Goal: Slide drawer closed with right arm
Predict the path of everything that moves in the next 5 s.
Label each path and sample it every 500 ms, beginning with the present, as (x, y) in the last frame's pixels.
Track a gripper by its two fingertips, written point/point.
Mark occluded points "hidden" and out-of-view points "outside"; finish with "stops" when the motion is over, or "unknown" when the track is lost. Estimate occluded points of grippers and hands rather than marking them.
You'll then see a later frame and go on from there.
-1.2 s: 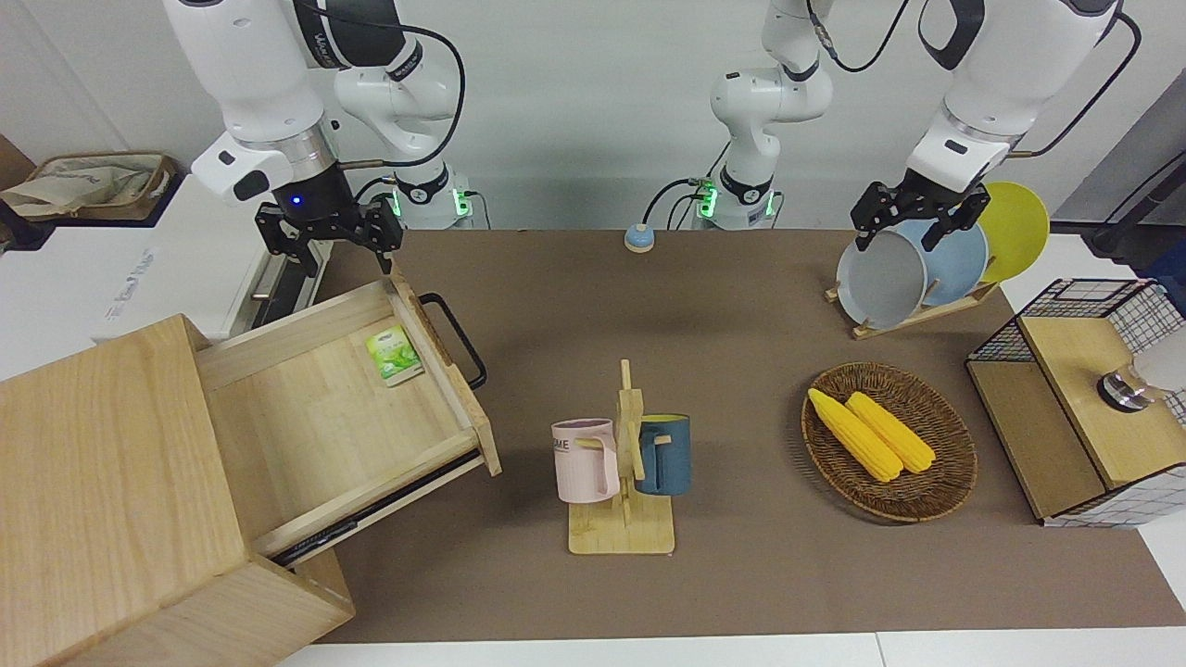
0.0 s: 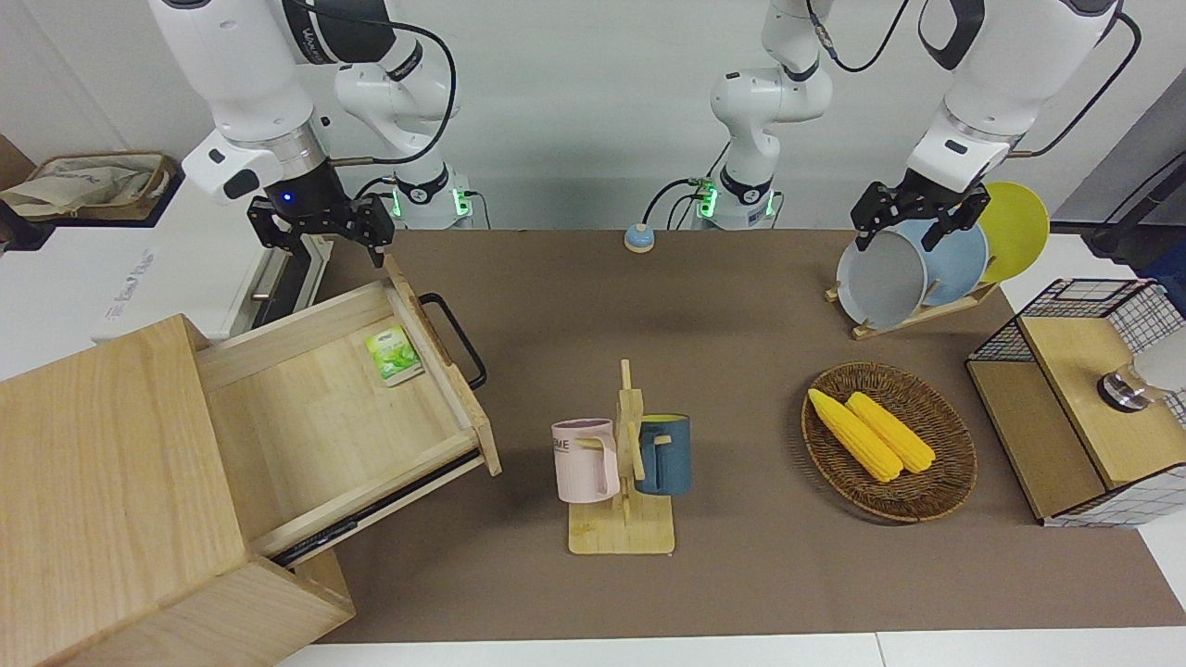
wooden drawer with black handle: (341, 413) (341, 413) (341, 413) (341, 413) (341, 413) (341, 413) (341, 413) (341, 413) (334, 417) (324, 422) (295, 435)
small green packet: (395, 356) (395, 356) (395, 356) (395, 356) (395, 356) (395, 356) (395, 356) (395, 356) (388, 359) (377, 363) (348, 376)
robot's right gripper: (311, 265)/(378, 263) (311, 264)/(378, 262) (329, 267)/(358, 267) (343, 261)/(343, 261) (363, 241)/(363, 241) (450, 227)/(451, 227) (500, 257)/(500, 257) (517, 302)/(518, 303) (513, 341)/(514, 341) (483, 363)/(483, 363) (440, 385)/(441, 386)

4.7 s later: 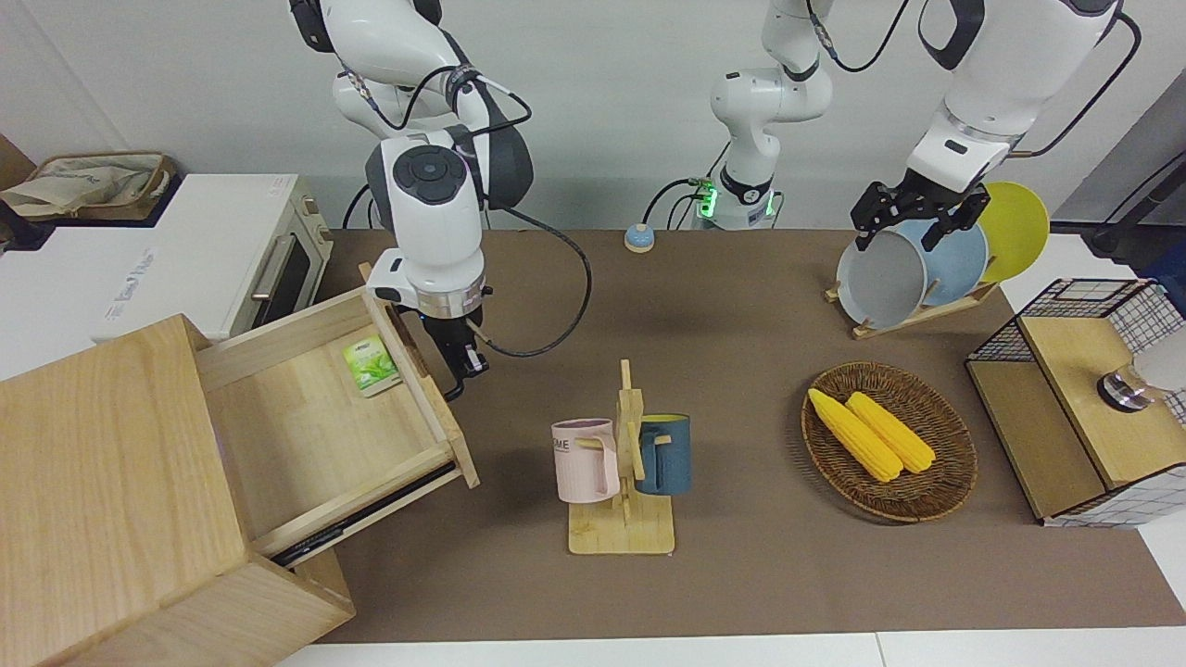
wooden drawer with black handle: (319, 424) (275, 445) (232, 466) (190, 486) (177, 491) (165, 497) (154, 502) stops
small green packet: (373, 365) (326, 386) (279, 407) (235, 426) hidden hidden hidden hidden hidden hidden hidden
robot's right gripper: (465, 373)/(466, 373) (419, 393)/(420, 393) (374, 407)/(374, 408) (341, 422)/(341, 422) (305, 428)/(305, 428) (305, 430)/(305, 431) (335, 424)/(336, 425) (419, 359)/(419, 360) (417, 303)/(418, 303) (393, 274)/(394, 274) (368, 271)/(395, 273)

